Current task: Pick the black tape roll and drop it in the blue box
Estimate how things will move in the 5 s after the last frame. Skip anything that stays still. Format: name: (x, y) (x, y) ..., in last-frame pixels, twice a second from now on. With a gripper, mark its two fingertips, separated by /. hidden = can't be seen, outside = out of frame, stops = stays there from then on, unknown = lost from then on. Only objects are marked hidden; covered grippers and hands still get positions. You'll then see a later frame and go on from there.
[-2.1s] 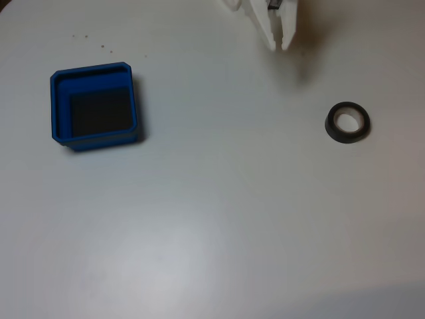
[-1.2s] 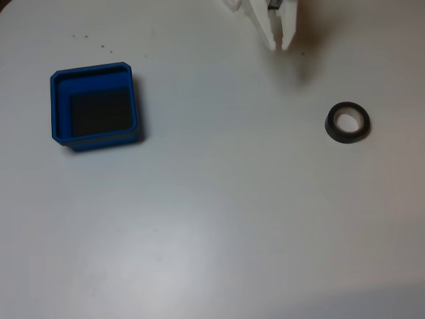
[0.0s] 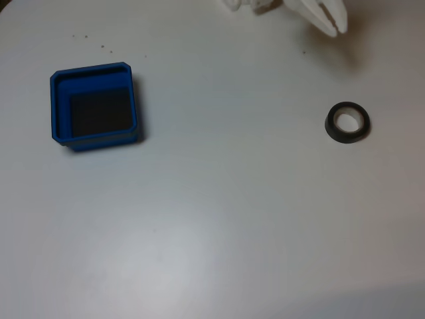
white robot gripper: (334, 36)/(343, 32) (333, 48)/(342, 43) (332, 59)/(341, 55) (331, 71)/(339, 66) (338, 84)/(347, 77) (341, 99)/(350, 93) (336, 113)/(344, 109) (331, 115)/(340, 111) (339, 112)/(351, 106) (337, 113)/(360, 102) (334, 115)/(359, 105)

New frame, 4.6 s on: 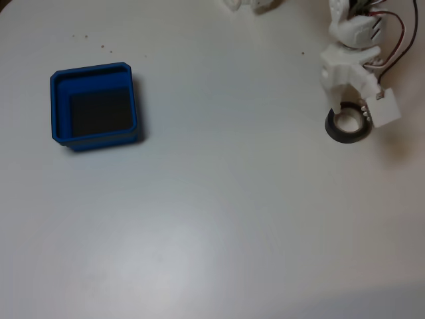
black tape roll: (347, 122) (347, 122) (347, 122) (347, 122) (347, 122) (347, 122) (347, 121) (347, 121) (342, 119) (338, 115) (339, 109)
white robot gripper: (337, 113)/(361, 102) (334, 115)/(358, 105) (331, 117)/(355, 109) (328, 119)/(352, 113) (326, 120)/(349, 116) (323, 122)/(346, 118) (322, 123)/(345, 120) (322, 124)/(345, 121) (322, 123)/(337, 121) (320, 121)/(330, 118) (321, 114)/(331, 112)

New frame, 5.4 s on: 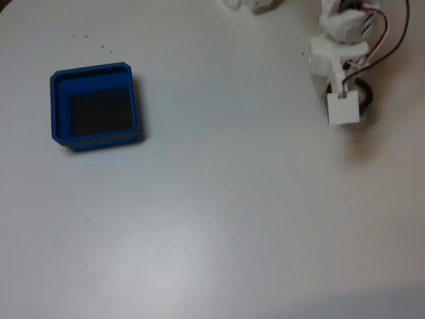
black tape roll: (349, 97) (296, 110) (187, 108) (110, 104) (99, 102) (100, 106) (101, 110) (103, 113) (105, 115) stops
white robot gripper: (331, 100)/(341, 98) (279, 104)/(288, 104) (168, 97)/(178, 102) (97, 91)/(104, 98) (89, 88)/(94, 95) (91, 92)/(96, 99) (94, 95)/(98, 103) (97, 98)/(101, 106) (98, 100)/(102, 109) (97, 100)/(102, 111) (96, 100)/(102, 116)

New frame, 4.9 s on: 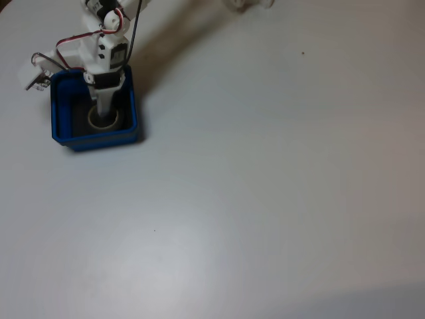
black tape roll: (104, 118) (102, 117) (100, 116) (110, 111) (120, 106) stops
white robot gripper: (97, 100)/(104, 117) (92, 99)/(97, 111) (86, 98)/(91, 104) (95, 103)/(101, 110) (104, 109)/(111, 116) (104, 110)/(111, 116) (104, 110)/(111, 116) (150, 126)/(160, 131) (209, 146)/(222, 148) (257, 154)/(271, 154) (289, 145)/(303, 144)

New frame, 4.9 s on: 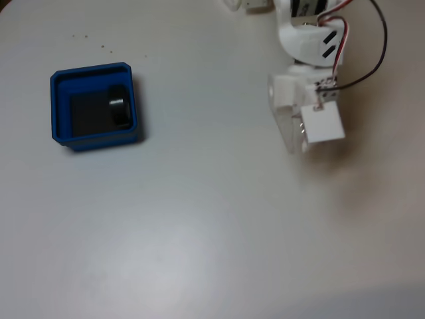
white robot gripper: (291, 153)/(305, 152) (281, 111)/(295, 110) (272, 70)/(284, 68) (263, 49)/(276, 47) (258, 48)/(269, 46) (256, 58)/(267, 56) (262, 66)/(272, 65) (266, 52)/(277, 53) stops

